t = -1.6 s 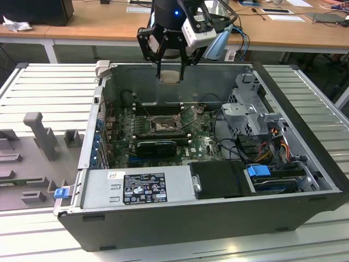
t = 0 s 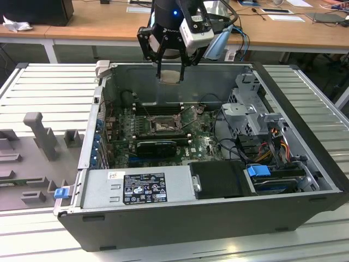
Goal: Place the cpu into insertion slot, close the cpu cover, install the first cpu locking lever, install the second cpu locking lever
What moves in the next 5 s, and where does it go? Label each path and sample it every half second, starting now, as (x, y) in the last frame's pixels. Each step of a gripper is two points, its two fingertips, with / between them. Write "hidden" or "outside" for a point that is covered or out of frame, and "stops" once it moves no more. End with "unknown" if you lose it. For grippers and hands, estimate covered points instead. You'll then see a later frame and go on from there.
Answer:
square silver CPU: (170, 77) (170, 78) (170, 79) (171, 80) (171, 81) (171, 82) (171, 83) stops
gripper: (180, 79)/(161, 77) (180, 80)/(162, 77) (181, 80)/(162, 77) (181, 81)/(163, 77) (181, 84)/(163, 80) (181, 86)/(163, 81) (181, 87)/(164, 81) stops

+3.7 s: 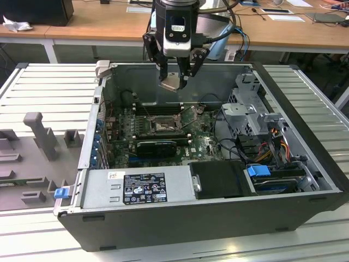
square silver CPU: (172, 83) (172, 84) (172, 84) (173, 85) (173, 85) (173, 85) (174, 86) (174, 86) (175, 86) (175, 87) (176, 90)
gripper: (181, 88)/(165, 81) (181, 88)/(166, 81) (181, 89)/(166, 81) (181, 89)/(167, 81) (181, 90)/(168, 81) (181, 91)/(169, 81) (181, 91)/(169, 81) (180, 92)/(170, 82) (180, 93)/(172, 82) (179, 94)/(173, 83) (178, 97)/(174, 86)

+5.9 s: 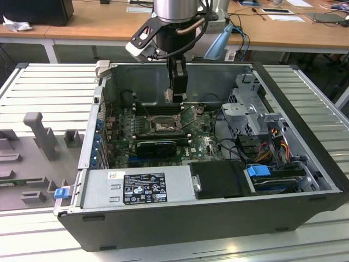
square silver CPU: (176, 95) (175, 98) (175, 101) (174, 105) (173, 109) (172, 111) (170, 113) (170, 115) (169, 117) (169, 118) (168, 119)
gripper: (177, 103)/(175, 91) (177, 107)/(174, 95) (176, 110)/(174, 98) (175, 113)/(175, 101) (175, 116)/(174, 104) (173, 119)/(171, 107) (171, 122)/(169, 110) (170, 122)/(168, 110) (170, 124)/(168, 113) (170, 126)/(168, 114) (169, 127)/(167, 115)

